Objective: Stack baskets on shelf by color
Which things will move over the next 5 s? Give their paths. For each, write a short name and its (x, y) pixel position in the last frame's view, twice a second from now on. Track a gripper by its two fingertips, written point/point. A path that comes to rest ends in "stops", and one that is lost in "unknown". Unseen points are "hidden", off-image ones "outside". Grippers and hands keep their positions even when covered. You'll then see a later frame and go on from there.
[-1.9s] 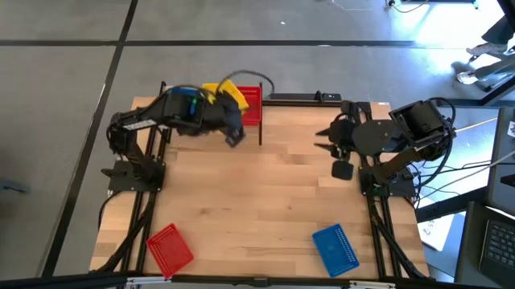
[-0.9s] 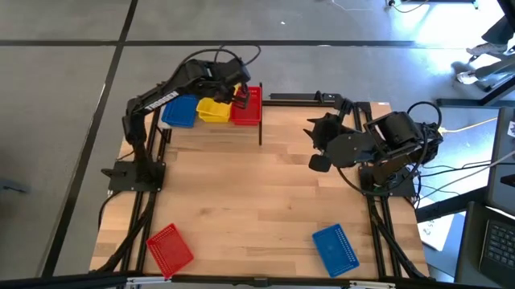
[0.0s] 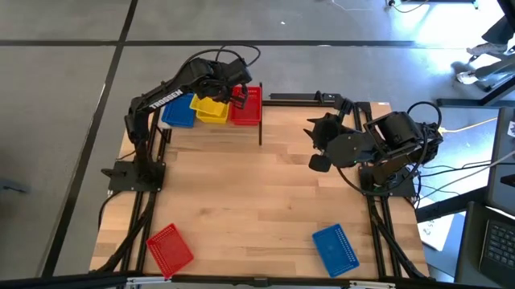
yellow plastic basket: (211, 98) (214, 104) (214, 104) (214, 104) (203, 102) (201, 102) stops
yellow plastic basket: (213, 105) (213, 105) (213, 105) (213, 105) (203, 106) stops
blue plastic basket: (181, 108) (181, 108) (181, 108) (181, 108) (171, 107) stops
robot's left gripper: (224, 93)/(225, 94) (224, 92)/(228, 94) (229, 92)/(229, 93) (225, 95)/(225, 95) (225, 96)/(225, 96) (221, 88)/(221, 89) (217, 88)/(221, 90) (217, 85)/(220, 86) (211, 81)/(215, 82) (206, 94)/(210, 94) (209, 94)/(212, 94)

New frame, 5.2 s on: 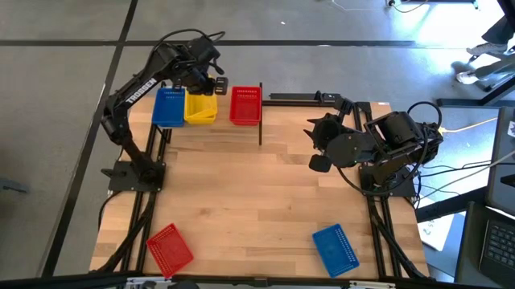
yellow plastic basket: (200, 99) (200, 98) (200, 98) (200, 97) (200, 96) (202, 90) (199, 88) (198, 90) (197, 96) (202, 99) (203, 100)
robot's left gripper: (208, 93)/(212, 93) (209, 96)/(213, 96) (210, 94)/(213, 94) (211, 93)/(211, 93) (211, 93)/(211, 93) (206, 85)/(206, 85) (202, 82)/(202, 82) (201, 81)/(201, 81) (201, 90)/(201, 90) (200, 90)/(203, 91) (214, 108)/(217, 111)

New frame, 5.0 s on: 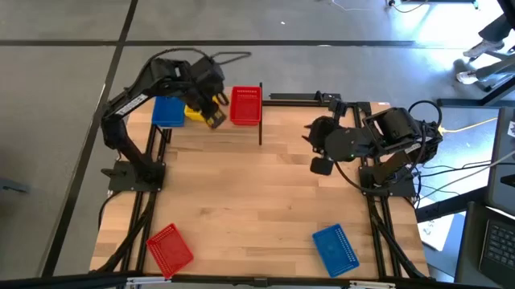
red plastic basket: (170, 250) (170, 250) (170, 250) (170, 250) (171, 251) (174, 252) (177, 254) (196, 237) (233, 179) (242, 117) (247, 100)
robot's left gripper: (214, 108)/(217, 111) (211, 160)/(211, 164) (182, 201)/(181, 206) (176, 231)/(174, 234) (180, 232)/(177, 235) (183, 232)/(180, 235) (184, 236)/(184, 236) (194, 225)/(194, 226) (225, 177)/(225, 177) (233, 117)/(233, 117) (238, 105)/(238, 105)
robot's right gripper: (303, 136)/(306, 127) (319, 172)/(318, 164) (326, 209)/(324, 201) (320, 220)/(317, 212) (320, 220)/(317, 213) (320, 220)/(317, 212) (319, 220)/(317, 212) (307, 196)/(307, 189) (300, 168)/(302, 161) (300, 155)/(303, 148) (300, 153)/(303, 146)

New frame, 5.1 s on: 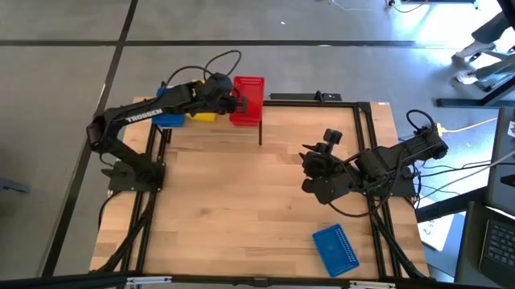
blue plastic basket: (336, 250) (336, 250) (336, 250) (336, 250) (336, 250) (336, 250) (336, 250) (335, 249) (333, 248) (301, 234) (261, 210)
robot's left gripper: (237, 104)/(237, 104) (234, 107)/(234, 107) (233, 104)/(237, 104) (231, 98)/(234, 100) (237, 145)/(237, 149) (232, 174)/(231, 179) (229, 182)/(228, 187) (229, 182)/(228, 187) (230, 180)/(229, 185) (227, 183)/(226, 188) (209, 182)/(207, 186)
robot's right gripper: (300, 153)/(303, 146) (301, 152)/(303, 145) (301, 152)/(303, 144) (307, 162)/(309, 154) (328, 216)/(324, 209) (322, 232)/(319, 225) (330, 234)/(327, 228) (329, 230)/(327, 224) (324, 232)/(323, 226) (300, 223)/(300, 223) (258, 181)/(258, 181)

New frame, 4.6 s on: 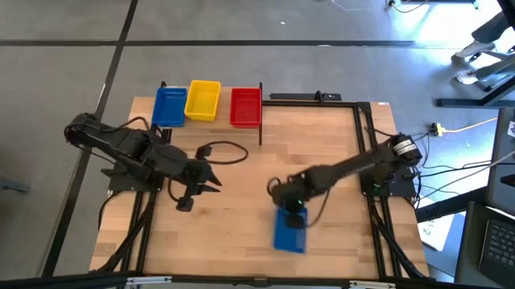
blue plastic basket: (291, 230) (250, 203) (234, 195) (229, 197) (227, 198) (227, 198) (227, 198) (227, 198) (226, 198) (223, 198) (212, 182)
robot's left gripper: (222, 186)/(221, 191) (204, 179)/(202, 184) (198, 174)/(196, 178) (198, 174)/(196, 179) (194, 171)/(193, 176) (190, 176)/(192, 178) (205, 189)/(208, 191) (213, 188)/(216, 190) (217, 188)/(219, 191) (217, 193)/(218, 194) (211, 181)/(211, 181)
robot's right gripper: (288, 211)/(288, 211) (249, 180)/(249, 180) (226, 178)/(226, 178) (229, 179)/(229, 177) (229, 180)/(230, 175) (237, 183)/(236, 176) (246, 178)/(245, 171) (256, 179)/(254, 172) (256, 179)/(255, 172) (257, 179)/(256, 172) (267, 178)/(265, 170)

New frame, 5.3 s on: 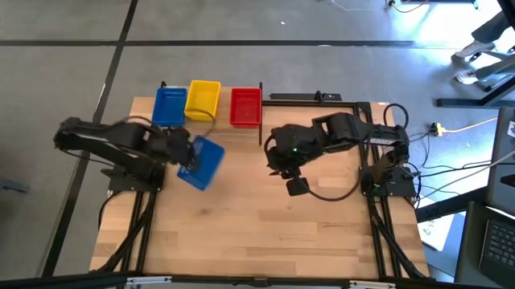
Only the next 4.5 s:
blue plastic basket: (201, 163) (184, 136) (167, 108) (165, 102) (168, 101) (170, 102) (170, 105) stops
robot's left gripper: (197, 158)/(197, 158) (168, 114)/(168, 114) (153, 102)/(153, 102) (152, 99)/(152, 99) (156, 95)/(156, 95) (155, 95)/(155, 95) (154, 92)/(158, 93) (172, 98)/(172, 98) (171, 115)/(171, 115) (157, 127)/(157, 127)
robot's right gripper: (271, 175)/(269, 168) (276, 169)/(274, 161) (275, 147)/(276, 140) (276, 144)/(276, 137) (276, 144)/(276, 137) (276, 144)/(276, 137) (276, 143)/(277, 135) (288, 130)/(289, 123) (318, 120)/(319, 120) (356, 123)/(356, 123)

